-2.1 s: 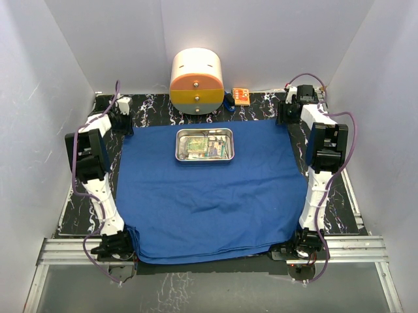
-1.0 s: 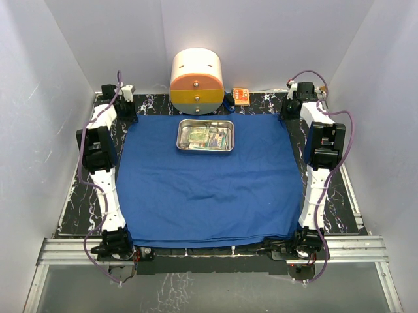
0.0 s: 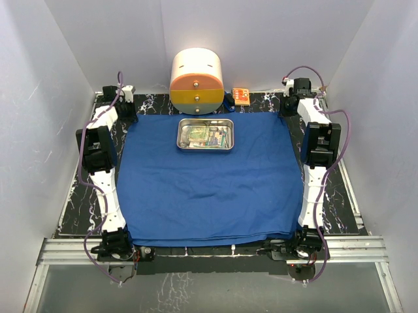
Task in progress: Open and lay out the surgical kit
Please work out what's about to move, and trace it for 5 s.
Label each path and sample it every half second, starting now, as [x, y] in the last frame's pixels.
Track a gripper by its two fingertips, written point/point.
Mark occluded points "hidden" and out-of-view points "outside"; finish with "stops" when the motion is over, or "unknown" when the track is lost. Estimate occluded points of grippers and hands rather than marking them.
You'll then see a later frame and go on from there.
robot's left gripper: [136, 121]/[137, 121] [119, 119]/[134, 119] [113, 119]/[134, 126] [126, 152]/[143, 164] [128, 158]/[145, 170] [127, 164]/[144, 176] stops
robot's right gripper: [280, 116]/[282, 116] [282, 106]/[294, 103] [283, 132]/[299, 122] [284, 178]/[295, 163] [278, 194]/[285, 178] [289, 210]/[294, 192] [299, 205]/[305, 186] [298, 218]/[303, 200] [312, 224]/[316, 205] [302, 206]/[308, 186] [300, 225]/[304, 206]

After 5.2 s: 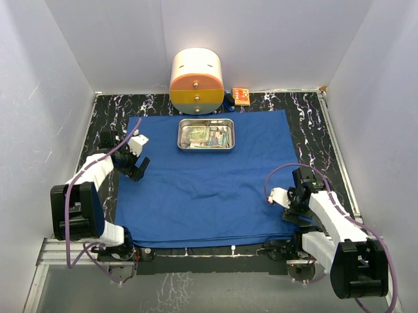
robot's left gripper: [126, 164]/[143, 176] [124, 166]/[141, 178] [122, 143]/[141, 152] [125, 127]/[144, 132] [126, 123]/[144, 128] [126, 121]/[144, 127] [125, 112]/[142, 121] [119, 103]/[136, 113] [117, 104]/[135, 112] [115, 109]/[135, 114] [119, 117]/[138, 119]
robot's right gripper: [306, 225]/[310, 206] [308, 223]/[311, 204] [279, 163]/[290, 148] [267, 121]/[284, 115] [264, 123]/[280, 119] [265, 121]/[281, 115] [266, 121]/[281, 115] [266, 121]/[281, 117] [266, 123]/[281, 119] stops

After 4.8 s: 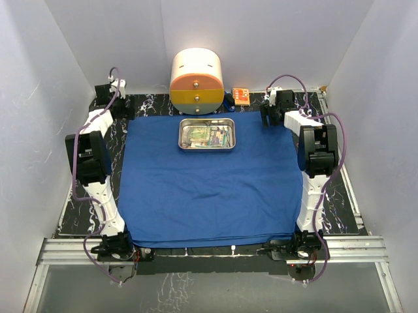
robot's left gripper: [114, 112]/[134, 114] [125, 122]/[143, 123] [126, 123]/[141, 123] [129, 122]/[135, 123] [135, 121]/[136, 121] [136, 116]/[137, 116] [128, 118]/[136, 119] [123, 123]/[141, 128] [161, 154]/[173, 167] [154, 175]/[162, 190] [148, 185]/[154, 201]
robot's right gripper: [265, 124]/[280, 121] [262, 125]/[277, 122] [261, 125]/[276, 122] [261, 125]/[276, 122] [261, 125]/[276, 122] [261, 123]/[275, 120] [261, 122]/[275, 118] [258, 130]/[271, 123] [243, 177]/[250, 165] [260, 195]/[265, 180] [272, 199]/[278, 182]

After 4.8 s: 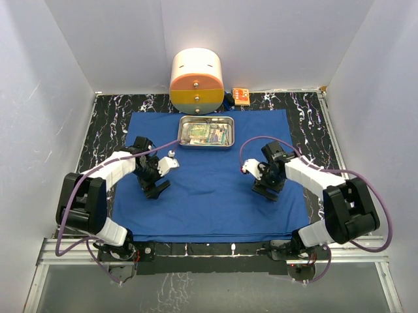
robot's left gripper: [149, 182]/[156, 198] [178, 159]/[182, 178] [231, 194]/[230, 212] [235, 209]/[231, 228] [235, 213]/[231, 233] [210, 156]/[216, 174] [144, 127]/[161, 132] [128, 124]/[144, 125] [131, 120]/[138, 121] [135, 119]/[136, 119] [132, 118]/[136, 118]
robot's right gripper: [270, 199]/[275, 184] [265, 168]/[274, 153] [271, 156]/[284, 146] [278, 166]/[289, 154] [286, 184]/[296, 169] [270, 136]/[284, 129] [277, 122]/[291, 120] [279, 121]/[294, 120] [280, 118]/[286, 118] [281, 116]/[283, 116] [280, 115]/[286, 115]

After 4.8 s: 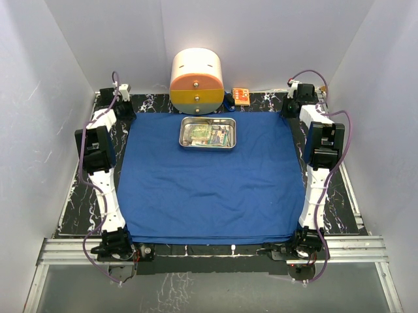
robot's left gripper: [134, 118]/[135, 118] [122, 120]/[140, 119] [172, 131]/[184, 145] [219, 191]/[218, 209] [214, 198]/[212, 216] [212, 203]/[208, 222] [225, 189]/[220, 210] [243, 183]/[242, 201] [241, 186]/[239, 206] [235, 186]/[233, 207] [194, 178]/[196, 199]
robot's right gripper: [281, 115]/[283, 115] [281, 114]/[297, 112] [268, 149]/[280, 138] [257, 181]/[265, 169] [269, 190]/[277, 178] [281, 197]/[288, 182] [274, 172]/[283, 158] [283, 185]/[293, 174] [299, 200]/[309, 187] [285, 181]/[294, 169] [273, 205]/[280, 192]

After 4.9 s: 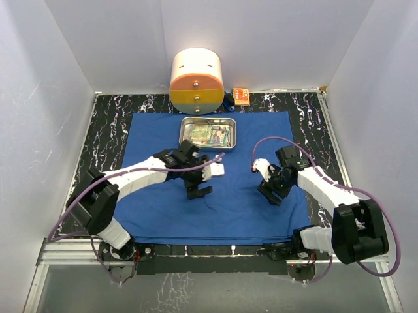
robot's left gripper: [202, 176]/[204, 197] [174, 192]/[176, 214] [163, 208]/[165, 229] [202, 183]/[201, 205] [250, 207]/[244, 227] [252, 215]/[244, 235] [252, 219]/[243, 239] [240, 191]/[236, 213] [195, 172]/[200, 191] [189, 177]/[195, 196] [179, 143]/[191, 161]
robot's right gripper: [270, 203]/[277, 190] [283, 214]/[289, 200] [285, 212]/[291, 198] [258, 173]/[267, 162] [263, 159]/[275, 151] [265, 165]/[278, 158] [266, 165]/[278, 157] [267, 158]/[279, 151] [267, 175]/[278, 167] [269, 181]/[280, 171] [270, 167]/[282, 157]

